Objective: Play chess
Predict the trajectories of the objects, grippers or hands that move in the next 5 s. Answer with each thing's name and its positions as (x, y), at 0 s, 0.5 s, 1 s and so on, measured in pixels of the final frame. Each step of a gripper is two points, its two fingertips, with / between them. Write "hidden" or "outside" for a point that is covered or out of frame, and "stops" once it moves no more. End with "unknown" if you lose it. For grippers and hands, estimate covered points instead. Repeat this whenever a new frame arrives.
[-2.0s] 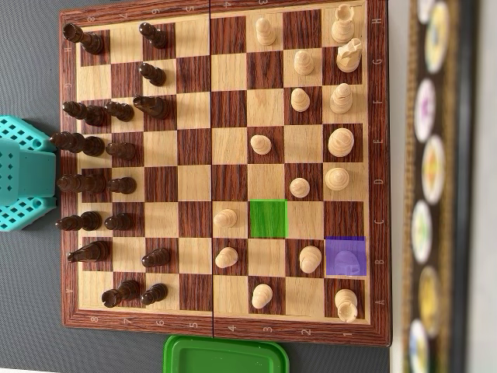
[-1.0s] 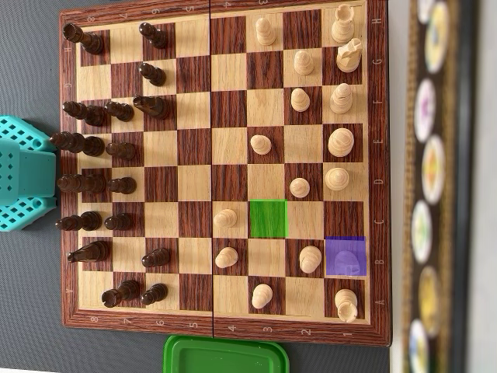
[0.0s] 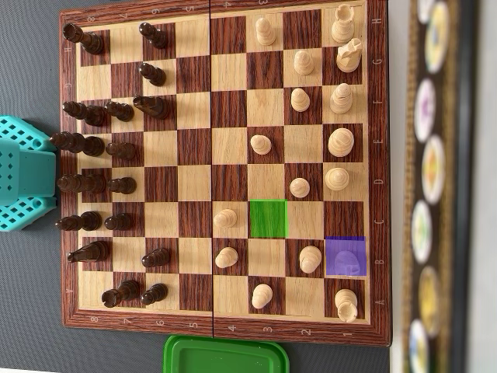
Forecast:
teal robot gripper: outside outside outside outside (40, 151)/(40, 203) (103, 163)/(103, 209) (142, 176)/(142, 219) (224, 205)/(221, 245) (283, 232)/(276, 270) (318, 245)/(311, 279) (330, 246)/(324, 278)

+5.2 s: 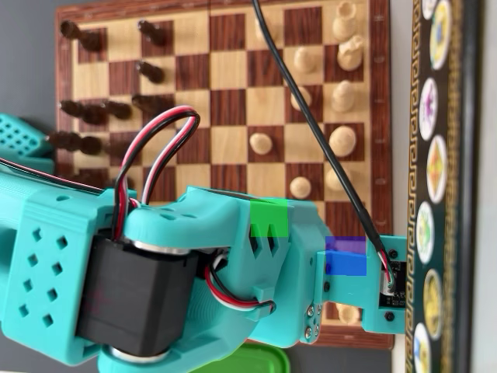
teal robot gripper: (335, 246)/(329, 278) (345, 253)/(338, 284) (347, 251)/(340, 280) (347, 250)/(341, 278) (347, 251)/(342, 276) (347, 255)/(343, 272) (347, 256)/(344, 270) (347, 256)/(344, 270) (344, 256)/(341, 270) (341, 255)/(338, 270) (336, 252)/(333, 266)

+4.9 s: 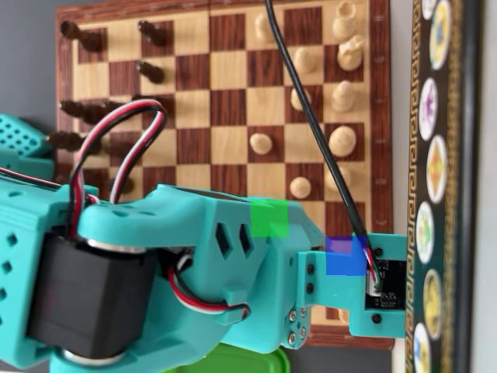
teal robot gripper: (339, 255)/(336, 270) (323, 238)/(320, 254) (305, 222)/(303, 239) (282, 212)/(282, 227) (267, 211)/(268, 226) (264, 219)/(264, 233) (262, 218)/(262, 232) (264, 218)/(263, 232) (267, 218)/(267, 232) (268, 216)/(267, 234) (268, 213)/(266, 236)

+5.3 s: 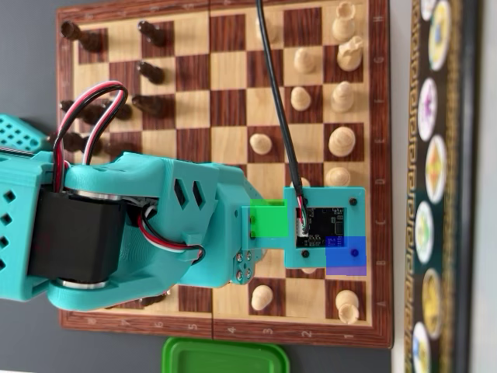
teal robot gripper: (267, 211)/(266, 237) (275, 212)/(273, 240) (273, 213)/(272, 243) (255, 215)/(253, 248) (175, 210)/(175, 245) (118, 191)/(115, 232) (117, 136)/(117, 175) outside outside outside outside

